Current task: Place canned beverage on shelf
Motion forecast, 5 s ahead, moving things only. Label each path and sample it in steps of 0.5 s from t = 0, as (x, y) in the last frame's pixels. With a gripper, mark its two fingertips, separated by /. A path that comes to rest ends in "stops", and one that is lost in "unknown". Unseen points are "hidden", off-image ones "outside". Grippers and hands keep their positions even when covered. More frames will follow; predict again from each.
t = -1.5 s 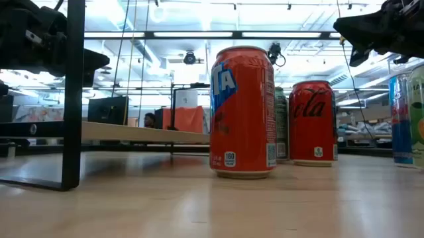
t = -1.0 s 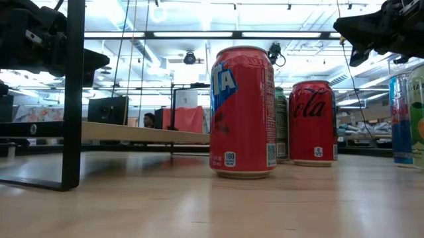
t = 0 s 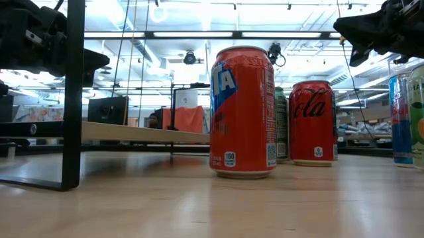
robot's left gripper: (108, 62)/(106, 60) (108, 62)/(106, 60) (108, 62)/(106, 60) (108, 26)/(106, 23) (112, 28)/(110, 25) (103, 10)/(103, 7) (112, 22)/(111, 19) (125, 27)/(124, 23) (138, 21)/(136, 12) (139, 26)/(137, 17) (139, 35)/(138, 24)
robot's right gripper: (335, 23)/(333, 27) (335, 23)/(333, 27) (335, 23)/(333, 27) (335, 23)/(333, 27) (338, 10)/(335, 14) (335, 20)/(335, 24) (322, 20)/(321, 24) (291, 28)/(291, 32) (273, 33)/(272, 37) (253, 47)/(251, 50) (233, 5)/(223, 32)

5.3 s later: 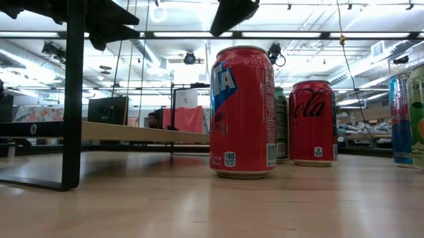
red Fanta can: (243, 112) (243, 112) (245, 112) (242, 97) (220, 78) (211, 91) (213, 99) (214, 102) stops
robot's left gripper: (139, 34)/(138, 21) (139, 33)/(136, 19) (137, 39)/(135, 25) (136, 41)/(134, 28) stops
robot's right gripper: (229, 6)/(215, 38) (243, 40)/(218, 60) (257, 78)/(221, 91) (247, 90)/(231, 102) (207, 58)/(210, 68) (199, 80)/(215, 87) (202, 89)/(217, 93) (201, 89)/(218, 93) (199, 88)/(215, 93) (196, 72)/(206, 79) (209, 74)/(205, 73)

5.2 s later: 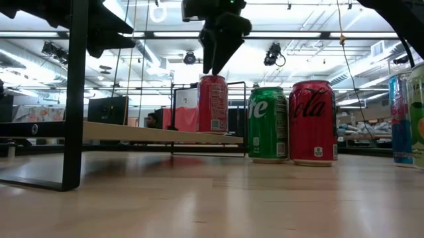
red Fanta can: (213, 104) (213, 104) (213, 104) (213, 104) (208, 104) (195, 103) (174, 96) (164, 82) (167, 78) (172, 89) (177, 101)
wooden shelf with black metal frame: (124, 122) (124, 122) (124, 122) (124, 122) (124, 122) (124, 122) (124, 122) (124, 122) (125, 122) (129, 123) (132, 123)
robot's left gripper: (135, 45)/(132, 32) (134, 46)/(132, 34) (132, 51)/(129, 40) (132, 51)/(129, 40) (132, 51)/(129, 40) (120, 48)/(117, 36) (116, 49)/(113, 38) (118, 46)/(116, 34) stops
robot's right gripper: (216, 75)/(207, 74) (220, 79)/(215, 80) (220, 81)/(228, 86) (212, 91)/(224, 96) (207, 92)/(218, 98) (194, 89)/(203, 95) (171, 78)/(181, 86) (166, 67)/(177, 76) (168, 60)/(178, 70) (173, 82)/(184, 90) (177, 93)/(187, 99)

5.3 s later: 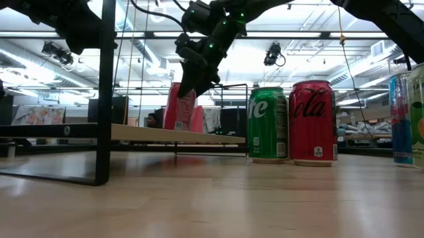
green Sprite can: (268, 125) (268, 125) (268, 125) (268, 125) (268, 125) (268, 125) (268, 125) (268, 125) (268, 125) (266, 119) (251, 104)
robot's right gripper: (178, 95)/(188, 99) (177, 94)/(188, 99) (176, 88)/(187, 91) (174, 82)/(185, 85) (176, 86)/(185, 86) (179, 79)/(186, 76) (213, 73)/(216, 79) (248, 92)/(245, 98) (271, 113)/(263, 116) (274, 118)/(267, 120) (255, 91)/(252, 95)

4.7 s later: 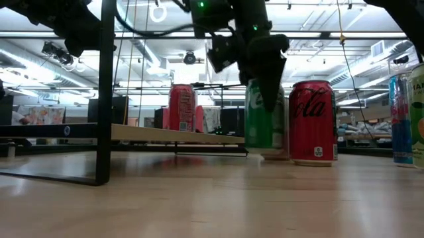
green Sprite can: (264, 116) (242, 96) (222, 103) (221, 105) (219, 107) (213, 107) stops
robot's left gripper: (116, 49)/(115, 37) (116, 49)/(115, 37) (116, 49)/(115, 37) (116, 49)/(115, 37) (116, 49)/(115, 37) (116, 49)/(115, 37) (116, 49)/(115, 37) (116, 49)/(115, 37) (116, 50)/(115, 39) (115, 51)/(114, 40) (111, 57)/(110, 46)
robot's right gripper: (270, 108)/(263, 112) (244, 89)/(244, 93) (221, 97)/(228, 100) (219, 102)/(227, 104) (214, 101)/(222, 103) (206, 100)/(214, 101) (206, 100)/(215, 101) (208, 100)/(215, 101) (220, 78)/(226, 82) (234, 76)/(238, 80) (249, 71)/(255, 74)

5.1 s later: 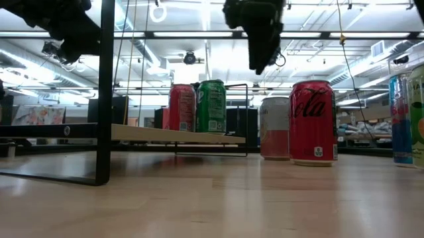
red Coca-Cola Zero can: (313, 123) (313, 123) (313, 123) (297, 112) (252, 82) (214, 70) (201, 89) (197, 98) stops
robot's left gripper: (113, 54)/(112, 41) (130, 22)/(123, 6) (131, 21)/(124, 6) (131, 22)/(124, 7) (131, 22)/(124, 7) (132, 19)/(125, 4) (130, 27)/(123, 13) stops
robot's right gripper: (252, 70)/(259, 76) (284, 64)/(284, 73) (310, 98)/(302, 101) (299, 115)/(295, 119) (239, 66)/(245, 81) (182, 56)/(195, 69) (183, 87)/(196, 93) (184, 90)/(198, 96) (172, 86)/(187, 92) (169, 63)/(179, 70) (215, 60)/(216, 65)

